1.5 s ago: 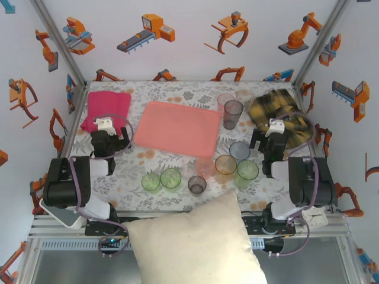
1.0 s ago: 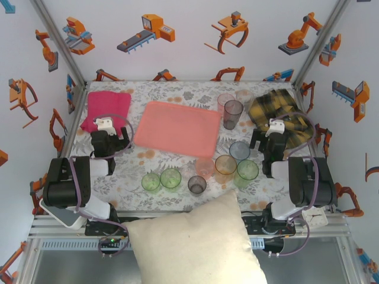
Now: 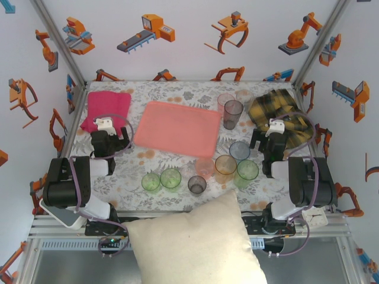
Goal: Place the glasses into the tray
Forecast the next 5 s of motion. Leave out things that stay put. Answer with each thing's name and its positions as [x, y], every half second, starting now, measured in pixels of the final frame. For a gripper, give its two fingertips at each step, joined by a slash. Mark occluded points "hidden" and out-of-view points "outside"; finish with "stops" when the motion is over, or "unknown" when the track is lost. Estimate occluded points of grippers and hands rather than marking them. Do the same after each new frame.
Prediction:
robot's left gripper: [105, 132]/[125, 130] [105, 133]/[125, 131] [105, 133]/[125, 131] [101, 126]/[122, 124] [105, 112]/[126, 114] [109, 116]/[130, 121] [113, 118]/[134, 125] [119, 123]/[139, 131] [122, 124]/[141, 132] [122, 124]/[141, 133] [123, 129]/[142, 137]
robot's right gripper: [259, 133]/[279, 136] [262, 133]/[283, 137] [264, 134]/[284, 139] [277, 127]/[298, 137] [279, 120]/[300, 132] [265, 116]/[282, 129] [249, 135]/[267, 141] [251, 142]/[267, 145] [250, 139]/[266, 141] [248, 141]/[260, 142] [248, 142]/[259, 143]

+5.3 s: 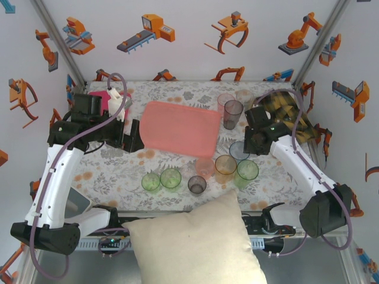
tall blue glass: [239, 154] [239, 154] [239, 154] [239, 153] [239, 153] [240, 149] [243, 142] [245, 130] [212, 111] [173, 119] [152, 124]
robot's left gripper: [123, 128]/[142, 136] [123, 129]/[143, 136] [123, 129]/[142, 136] [123, 129]/[142, 137] [123, 129]/[142, 137] [123, 129]/[142, 137] [122, 129]/[142, 137] [111, 125]/[133, 130] [95, 125]/[119, 124] [85, 125]/[109, 122] [86, 126]/[110, 122]
robot's right gripper: [251, 143]/[260, 144] [251, 142]/[258, 143] [251, 142]/[255, 142] [250, 142]/[253, 142] [251, 142]/[252, 142] [252, 138]/[253, 139] [258, 130]/[259, 130] [259, 116]/[260, 116] [223, 97]/[224, 97] [172, 100]/[173, 100] [157, 107]/[158, 107]

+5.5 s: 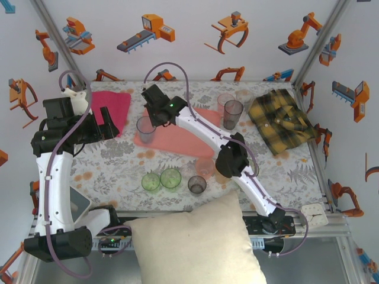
robot's left gripper: [89, 127]/[112, 123] [89, 126]/[112, 123] [90, 126]/[112, 122] [90, 127]/[113, 123] [90, 126]/[113, 123] [90, 126]/[113, 122] [95, 126]/[117, 124] [108, 125]/[128, 127] [114, 126]/[133, 129] stops
robot's right gripper: [154, 115]/[155, 114] [152, 114]/[153, 113] [150, 114]/[154, 113] [148, 113]/[154, 111] [147, 112]/[155, 111] [147, 108]/[158, 106] [180, 101]/[192, 98] [254, 144]/[268, 145] [269, 167]/[280, 170] [262, 165]/[272, 167] [261, 165]/[271, 168]

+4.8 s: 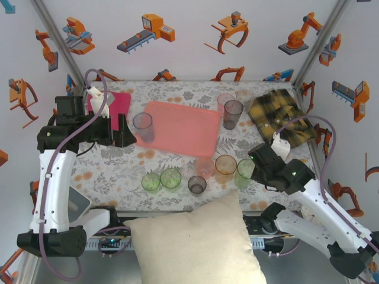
tall green glass: [246, 173] [246, 173] [246, 173] [247, 173] [250, 170] [255, 151] [241, 123] [206, 99] [167, 98] [156, 101] [155, 106]
robot's left gripper: [113, 127]/[132, 130] [112, 129]/[132, 132] [111, 130]/[131, 133] [111, 131]/[131, 134] [109, 131]/[130, 134] [101, 130]/[123, 132] [91, 130]/[115, 129] [90, 131]/[113, 129] [93, 130]/[115, 128] [95, 131]/[117, 129] [97, 131]/[118, 129]
robot's right gripper: [262, 165]/[271, 168] [261, 164]/[270, 167] [262, 164]/[267, 165] [263, 164]/[265, 165] [268, 163]/[268, 163] [275, 141]/[275, 141] [262, 109]/[262, 109] [218, 82]/[218, 82] [178, 84]/[178, 84] [168, 92]/[168, 92] [166, 93]/[166, 93]

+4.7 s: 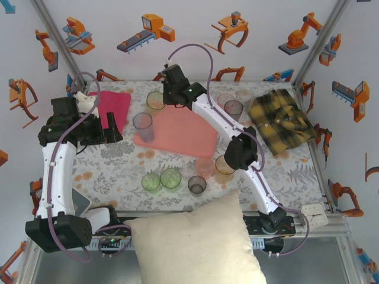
robot's left gripper: [96, 131]/[117, 129] [98, 131]/[119, 129] [98, 132]/[119, 130] [99, 132]/[119, 130] [99, 131]/[119, 129] [99, 131]/[120, 129] [100, 131]/[120, 129] [99, 129]/[120, 127] [102, 100]/[122, 98] [132, 81]/[147, 84] [146, 91]/[157, 94]
robot's right gripper: [167, 92]/[167, 92] [166, 97]/[166, 97] [165, 98]/[166, 98] [164, 99]/[166, 99] [162, 98]/[167, 99] [160, 99]/[166, 99] [159, 98]/[167, 99] [160, 97]/[169, 98] [161, 85]/[171, 86] [197, 105]/[208, 105] [219, 136]/[230, 137]

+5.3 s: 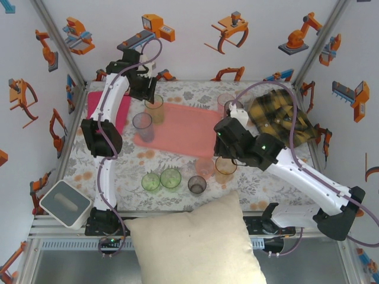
robot's left gripper: [145, 92]/[155, 95] [146, 94]/[152, 95] [147, 94]/[150, 95] [147, 95]/[148, 95] [145, 95]/[147, 95] [140, 96]/[144, 97] [137, 96]/[146, 98] [127, 83]/[143, 88] [128, 105]/[147, 114] [181, 125]/[194, 142] [218, 141]/[226, 157]
robot's right gripper: [220, 138]/[230, 139] [222, 137]/[232, 138] [222, 136]/[232, 137] [222, 137]/[232, 138] [221, 138]/[232, 139] [220, 138]/[231, 139] [220, 137]/[230, 139] [223, 137]/[234, 139] [244, 142]/[257, 145] [271, 156]/[283, 161] [290, 164]/[300, 170]

